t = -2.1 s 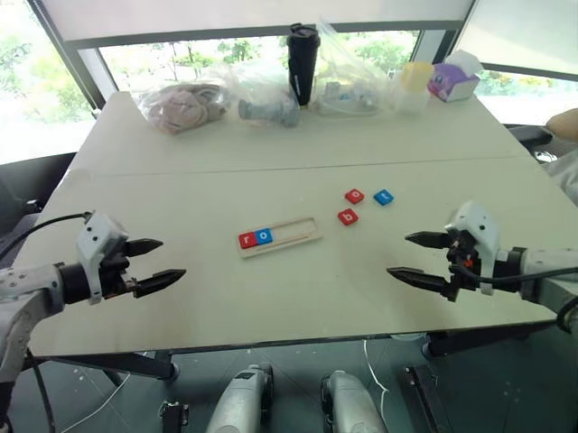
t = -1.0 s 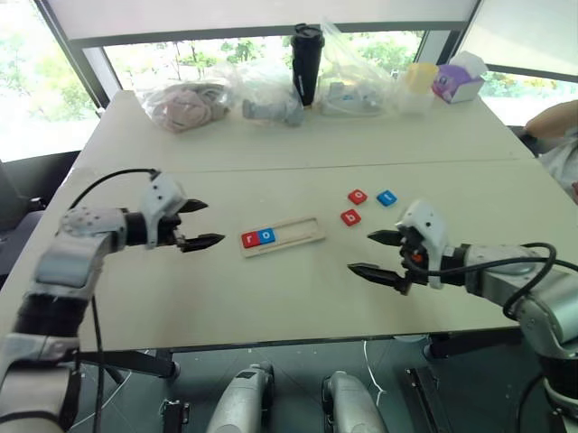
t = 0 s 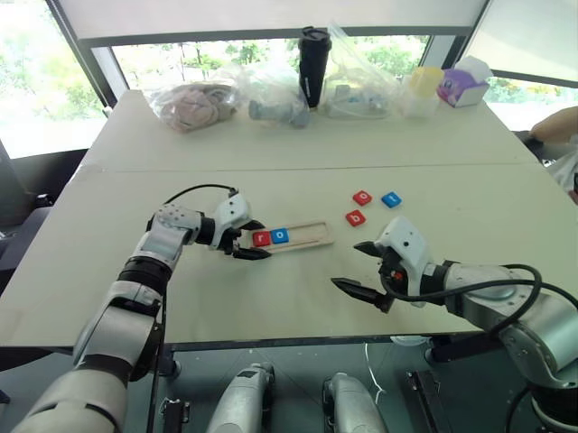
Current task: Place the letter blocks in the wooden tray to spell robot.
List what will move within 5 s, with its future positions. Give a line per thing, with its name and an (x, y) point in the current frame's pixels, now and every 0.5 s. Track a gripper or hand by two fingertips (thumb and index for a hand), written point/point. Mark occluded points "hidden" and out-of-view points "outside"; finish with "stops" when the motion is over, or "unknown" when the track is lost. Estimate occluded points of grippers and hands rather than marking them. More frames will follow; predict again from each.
wooden tray: (292, 237) (293, 247) (291, 260) (285, 260) stops
red letter r block: (261, 238) (262, 247) (259, 258) (255, 259) stops
blue letter o block: (279, 235) (280, 244) (278, 256) (274, 257) stops
red letter b block: (355, 217) (356, 218) (354, 218) (348, 216) (348, 216) (353, 222) (372, 249) (367, 266) (369, 269) stops
left gripper: (266, 226)/(272, 254) (267, 234)/(272, 264) (258, 238)/(262, 271) (231, 225)/(241, 259) (212, 214)/(236, 244) (229, 217)/(252, 250) (271, 238)/(286, 278) (267, 250)/(278, 290) (259, 252)/(267, 294) (256, 256)/(262, 301) (248, 254)/(255, 298)
right gripper: (353, 246)/(331, 280) (361, 244)/(337, 276) (371, 233)/(344, 257) (369, 213)/(341, 228) (349, 207)/(332, 220) (354, 214)/(343, 222) (379, 245)/(361, 247) (379, 256)/(357, 260) (394, 236)/(368, 255) (379, 246)/(371, 279) (369, 255)/(367, 278)

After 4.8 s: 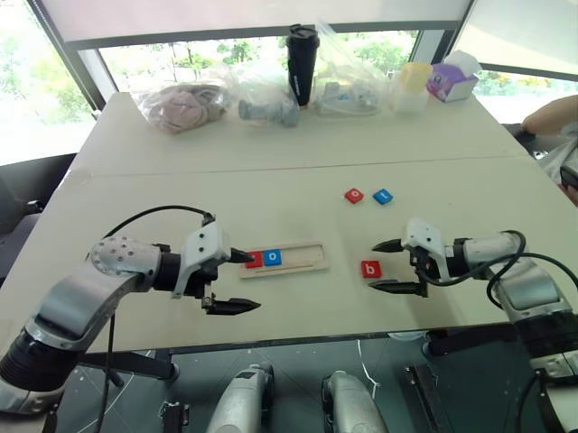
red letter b block: (370, 269) (369, 273) (369, 273) (368, 272) (324, 260) (296, 253) (290, 253) (283, 253) (281, 251) (280, 248) (281, 246)
left gripper: (255, 260)/(261, 305) (238, 246)/(247, 289) (236, 247)/(245, 288) (233, 246)/(243, 287) (227, 251)/(239, 291) (226, 254)/(239, 294) (227, 253)/(241, 292) (229, 252)/(243, 290) (228, 251)/(242, 288) stops
right gripper: (371, 249)/(368, 284) (367, 264)/(367, 268) (370, 244)/(366, 280) (368, 258)/(366, 282) (324, 248)/(324, 269) (296, 243)/(298, 262) (290, 243)/(291, 262) (283, 243)/(285, 262) (278, 239)/(281, 267) (277, 227)/(280, 264) (278, 219)/(279, 257)
human hand on the left: outside outside outside outside outside (520, 146)/(508, 136) (514, 142)/(503, 133) (509, 137)/(498, 129) outside (522, 151)/(512, 143) outside

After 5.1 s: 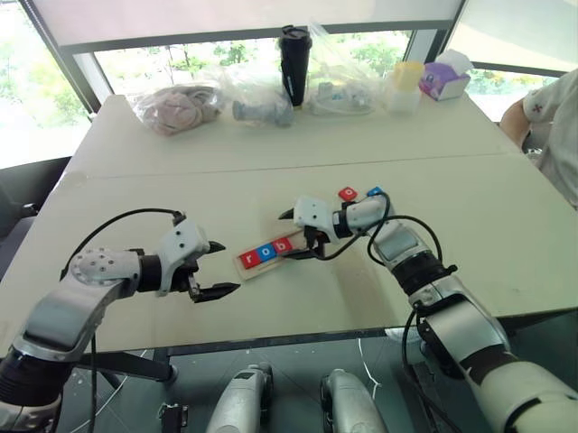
red letter o block: (347, 194) (347, 194) (344, 194) (346, 194) (341, 196) (350, 219) (358, 242) (363, 262) stops
left gripper: (226, 247)/(241, 284) (226, 246)/(241, 283) (236, 207)/(256, 240) (245, 207)/(264, 240) (246, 209)/(266, 242) (249, 222)/(266, 256) (251, 234)/(266, 271) (250, 243)/(263, 280) (236, 238)/(251, 273) (229, 242)/(245, 276) (238, 247)/(253, 281)
right gripper: (278, 217)/(278, 255) (269, 207)/(270, 245) (363, 162)/(334, 178) (345, 187)/(328, 201) (340, 188)/(331, 198) (351, 205)/(335, 216) (361, 222)/(340, 234) (374, 226)/(340, 244) (369, 250)/(357, 283) (368, 254)/(360, 274) (367, 255)/(359, 272)

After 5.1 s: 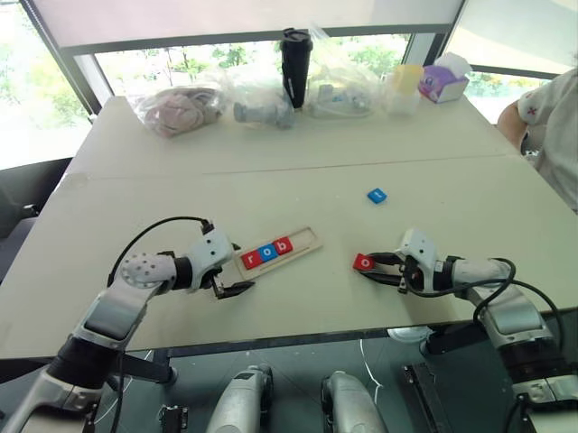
red letter r block: (251, 260) (245, 249) (242, 243) stops
blue letter o block: (267, 253) (262, 246) (259, 242) stops
red letter o block: (363, 262) (352, 250) (327, 239) (298, 239) (295, 239) (296, 241) (295, 241) (292, 241) stops
left gripper: (241, 248)/(256, 282) (230, 233)/(245, 267) (218, 231)/(234, 265) (212, 235)/(229, 272) (218, 234)/(237, 269) (220, 234)/(239, 268) (224, 231)/(244, 265) (225, 229)/(246, 263) (229, 226)/(250, 259) (236, 220)/(257, 253) (242, 216)/(263, 248)
right gripper: (367, 255)/(359, 272) (355, 242)/(348, 259) (329, 230)/(325, 249) (299, 230)/(297, 249) (296, 221)/(291, 246) (307, 182)/(294, 217) (316, 202)/(305, 238) (311, 207)/(300, 244) (324, 202)/(311, 234) (349, 192)/(333, 213) (369, 183)/(353, 196)

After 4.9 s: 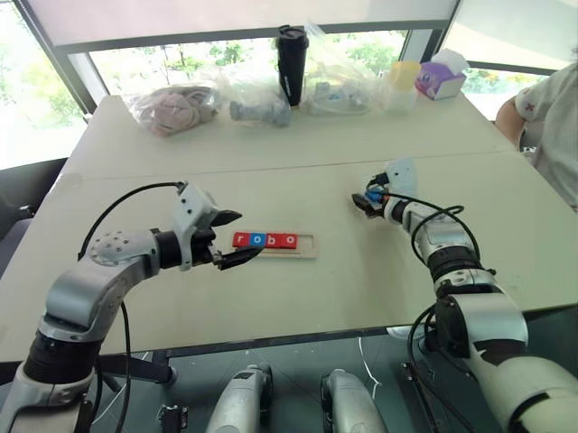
blue letter t block: (375, 194) (370, 193) (370, 215) (364, 252) (360, 257) (360, 257) (358, 255) (316, 237) (307, 238) stops
left gripper: (242, 216)/(263, 248) (242, 216)/(263, 249) (240, 218)/(261, 253) (248, 220)/(265, 256) (253, 232)/(266, 271) (267, 234)/(274, 277) (253, 238)/(262, 279) (232, 218)/(248, 254) (226, 221)/(244, 255) (227, 228)/(245, 262) (228, 231)/(246, 264)
right gripper: (369, 183)/(351, 196) (368, 185)/(359, 195) (376, 211)/(359, 214) (372, 247)/(355, 251) (377, 206)/(349, 233) (367, 239)/(356, 271) (365, 247)/(359, 265) (323, 231)/(318, 247) (314, 232)/(311, 248) (315, 234)/(312, 251) (313, 233)/(310, 256)

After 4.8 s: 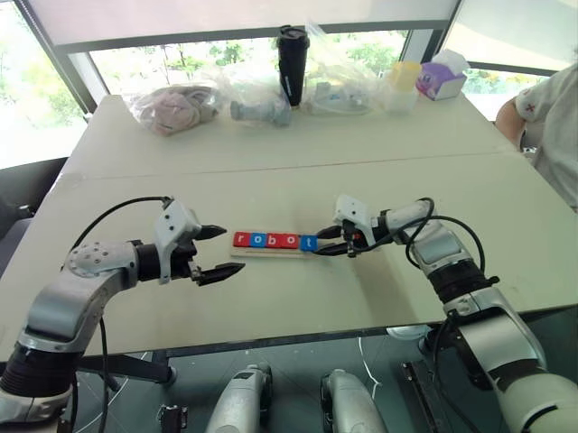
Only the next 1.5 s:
red letter r block: (242, 239) (247, 254) stops
blue letter o block: (258, 240) (263, 250) stops
right gripper: (315, 235)/(312, 252) (310, 228)/(305, 262) (314, 213)/(312, 248) (319, 208)/(312, 243)

